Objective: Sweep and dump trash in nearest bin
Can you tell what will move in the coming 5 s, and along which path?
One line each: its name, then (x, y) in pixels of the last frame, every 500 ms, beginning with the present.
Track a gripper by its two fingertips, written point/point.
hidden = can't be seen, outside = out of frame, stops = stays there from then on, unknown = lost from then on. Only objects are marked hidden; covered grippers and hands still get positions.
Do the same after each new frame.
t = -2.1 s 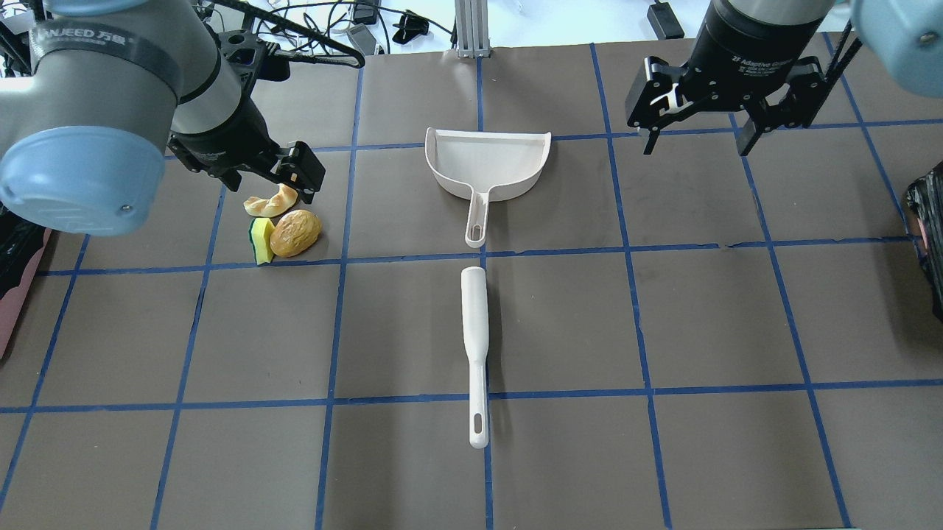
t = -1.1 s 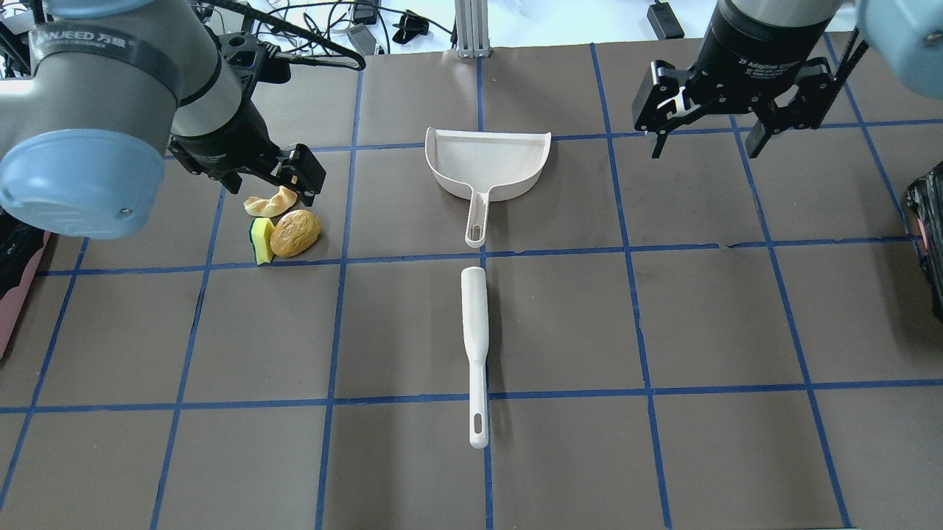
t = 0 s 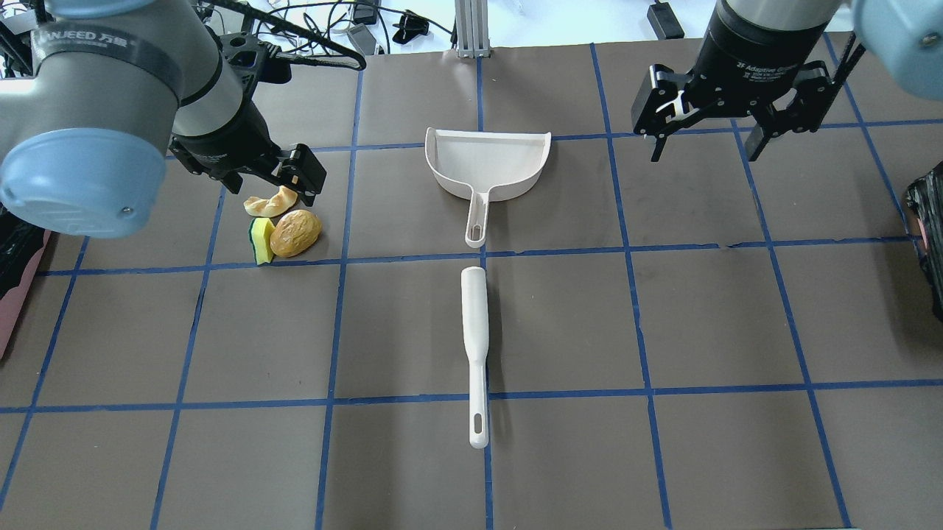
white hand brush: (476, 355) (476, 355) (476, 355) (476, 355) (476, 355) (476, 355) (476, 355) (476, 355) (476, 355) (484, 355) (495, 360)
robot's left gripper: (245, 190)/(311, 201) (243, 188)/(310, 198) (246, 188)/(312, 199) (257, 183)/(319, 195) (277, 159)/(336, 166) (317, 150)/(373, 152) (398, 136)/(452, 137) (435, 160)/(485, 165) (466, 185)/(516, 193) (461, 203)/(512, 212) (461, 207)/(509, 211)
robot's right gripper: (656, 155)/(744, 156) (655, 162)/(742, 163) (639, 238)/(723, 239) (573, 310)/(652, 306) (501, 355)/(573, 353) (467, 389)/(529, 387) (460, 412)/(518, 407) (462, 419)/(504, 415) (466, 420)/(498, 418) (473, 419)/(491, 419) (474, 419)/(492, 422)

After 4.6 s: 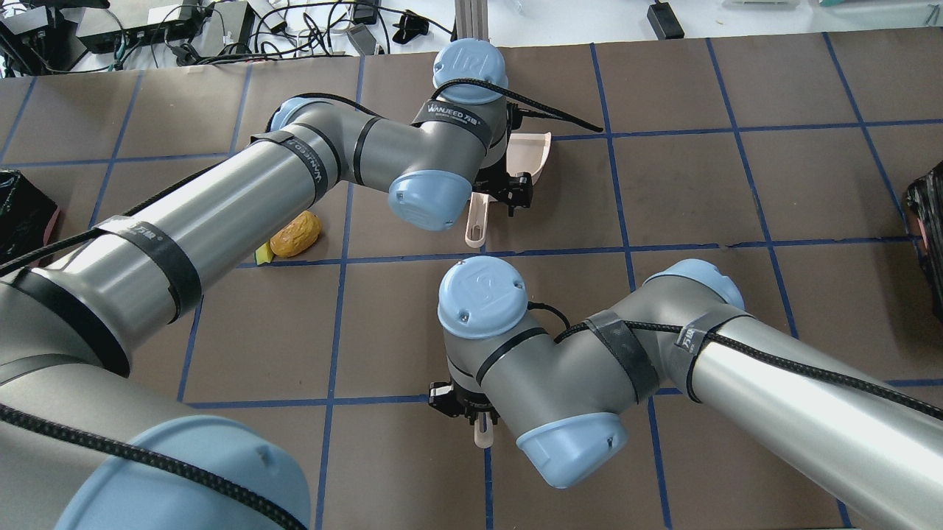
white dustpan: (486, 174) (486, 174) (486, 174) (484, 172) (467, 151) (410, 128) (345, 130) (289, 139) (235, 155) (196, 179) (160, 192)
white hand brush: (485, 355) (496, 361) (508, 368) (515, 372) (517, 372) (517, 370) (517, 369) (517, 369) (517, 368) (515, 365) (486, 325)
robot's left gripper: (461, 204)/(511, 212) (461, 208)/(509, 212) (456, 218)/(502, 222) (465, 225)/(485, 226) (446, 206)/(464, 208) (365, 177)/(383, 182) (281, 161)/(296, 171) (210, 155)/(222, 168) (138, 165)/(143, 181) (86, 175)/(84, 192) (41, 178)/(35, 194)
robot's right gripper: (473, 418)/(491, 418) (474, 420)/(492, 423) (478, 433)/(496, 439) (482, 434)/(499, 442) (484, 435)/(501, 443) (485, 434)/(502, 441) (484, 432)/(502, 440) (484, 432)/(501, 440) (483, 431)/(501, 439) (480, 427)/(498, 434) (451, 391)/(468, 398)

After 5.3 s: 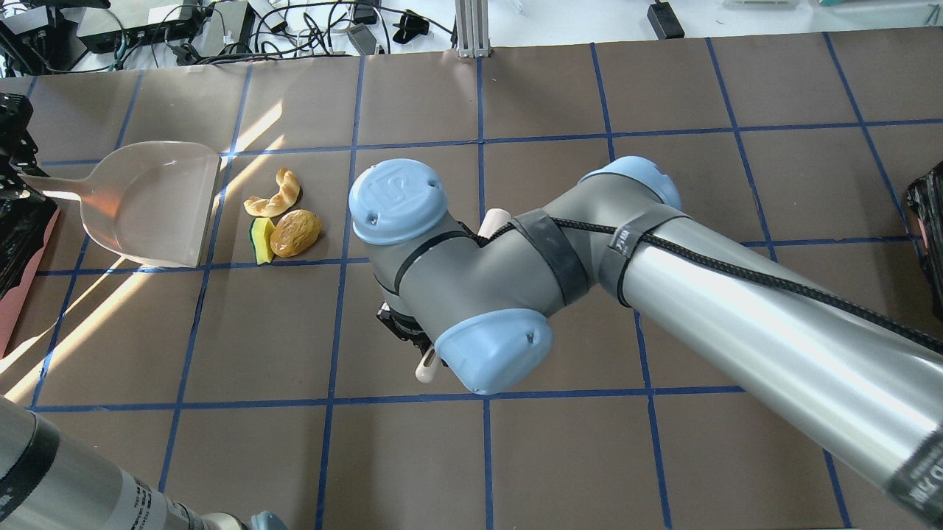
white dustpan: (139, 202) (158, 211) (167, 215) (170, 215) stops
white hand brush: (463, 293) (412, 246) (357, 222) (322, 216) (310, 216) (298, 216) (283, 216) (264, 215) (239, 212) (232, 197) (283, 192)
yellow-green sponge: (262, 240) (262, 240) (262, 240) hidden hidden hidden hidden hidden (174, 221) stops
round brown bread roll: (295, 233) (295, 233) hidden hidden hidden hidden hidden hidden (214, 236) (202, 250) (202, 248)
small curved croissant: (274, 196) (274, 196) hidden hidden hidden hidden hidden hidden hidden (194, 211) (194, 207)
robot's left gripper: (49, 185)/(43, 201) (81, 202)/(76, 217) (90, 203)/(85, 218) (99, 204)/(94, 219) (105, 205)/(100, 220) (101, 203)/(96, 218) stops
robot's right gripper: (430, 354)/(446, 361) (386, 295)/(401, 301) (337, 283)/(351, 289) (284, 274)/(298, 280) (279, 280)/(292, 286) (270, 278)/(283, 283) (255, 277)/(270, 280) (238, 277)/(254, 277) (215, 281)/(232, 279) (223, 262)/(240, 263) (294, 269)/(312, 270)

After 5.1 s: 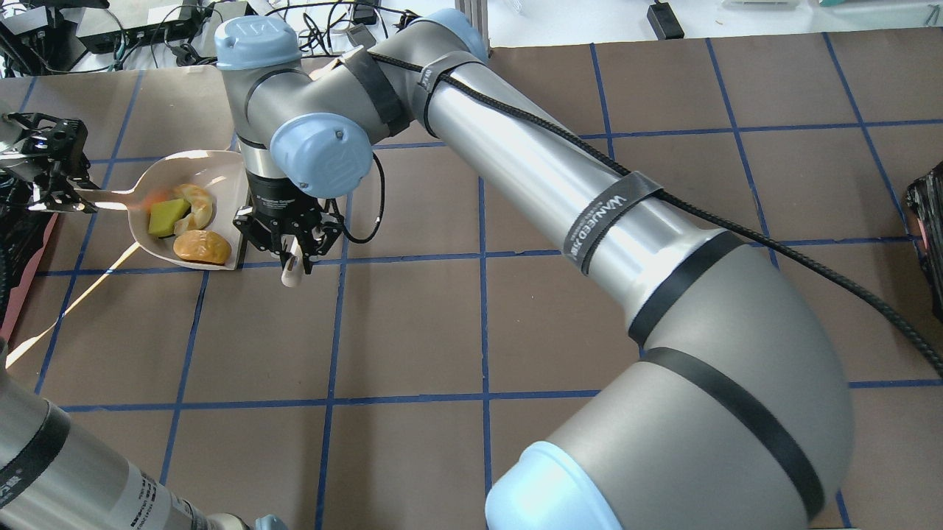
white dustpan: (175, 209) (174, 200) (90, 191) (26, 180) hidden hidden hidden hidden hidden hidden hidden
white hand brush: (296, 191) (381, 233) (463, 324) (477, 348) (477, 351) (477, 353) (478, 356) stops
yellow-green sponge: (168, 216) (165, 212) (76, 206) (4, 191) hidden hidden hidden hidden hidden hidden hidden
round brown bread roll: (202, 247) (199, 237) (109, 229) (35, 221) hidden hidden hidden hidden hidden hidden hidden
small curved croissant: (194, 206) (192, 200) (104, 191) (32, 180) hidden hidden hidden hidden hidden hidden hidden
robot's left gripper: (105, 195)/(101, 211) (89, 211)/(87, 226) outside outside outside outside outside outside outside outside outside
robot's right gripper: (315, 275)/(333, 277) (406, 331)/(424, 331) (460, 402)/(478, 402) (470, 416)/(488, 417) (469, 417)/(487, 419) (469, 419)/(487, 420) (471, 421)/(488, 422) (471, 421)/(488, 422) (459, 416)/(498, 419) (449, 372)/(502, 375) (460, 288)/(530, 292)

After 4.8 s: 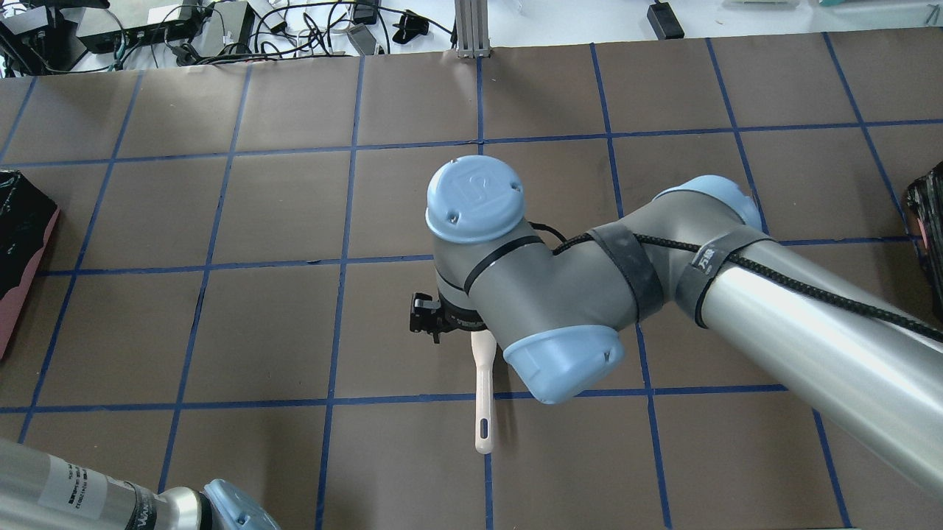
white dustpan: hidden hidden hidden hidden (219, 34) (293, 54) (356, 78) (406, 107) (455, 136) (472, 151) (475, 160)
robot's left gripper: outside outside outside (51, 32)/(60, 52) (187, 68)/(202, 80) (279, 113)/(298, 118) (359, 148)/(379, 149) (443, 153)/(463, 152) (455, 184)/(475, 184) (452, 195)/(471, 194) (468, 208)/(488, 207)
robot's right gripper: (444, 317)/(511, 322) (527, 224)/(606, 226) (642, 176)/(726, 174) (657, 169)/(741, 167) stops

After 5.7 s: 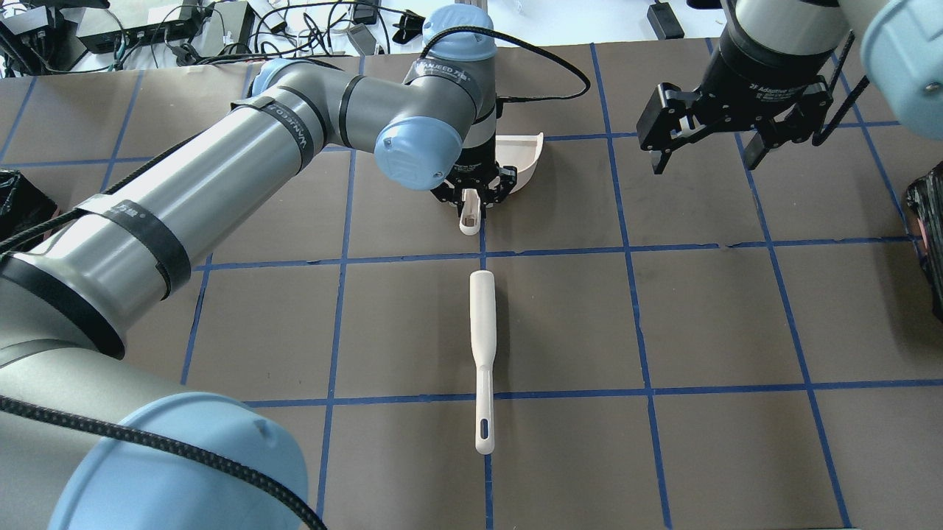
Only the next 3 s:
robot's left gripper: (465, 215)/(484, 215) (454, 210)/(499, 210) (436, 187)/(492, 187) (365, 167)/(424, 164) (275, 181)/(342, 179) (234, 196)/(313, 197) (222, 203)/(304, 205)

